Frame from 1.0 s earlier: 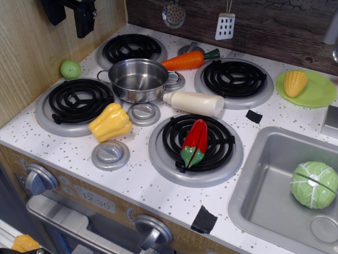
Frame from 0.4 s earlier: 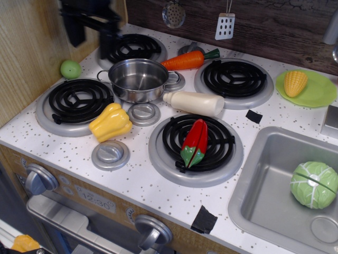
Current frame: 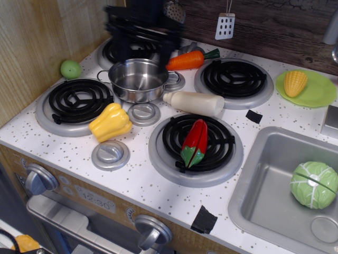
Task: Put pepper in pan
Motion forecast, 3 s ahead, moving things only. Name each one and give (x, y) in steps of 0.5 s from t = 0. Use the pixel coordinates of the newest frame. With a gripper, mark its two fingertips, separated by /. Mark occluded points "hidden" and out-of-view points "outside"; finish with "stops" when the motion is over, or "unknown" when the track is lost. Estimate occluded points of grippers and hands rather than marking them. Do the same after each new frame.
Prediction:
red chili pepper: (195, 143) (195, 143) (195, 143) (190, 138) (167, 109) (141, 73) (135, 79)
black gripper: (123, 62)/(162, 72) (177, 91)/(221, 101) (180, 132)/(219, 148) (167, 148)/(205, 159) (148, 121)/(177, 129) (120, 75)/(151, 83) (111, 65)/(143, 74)

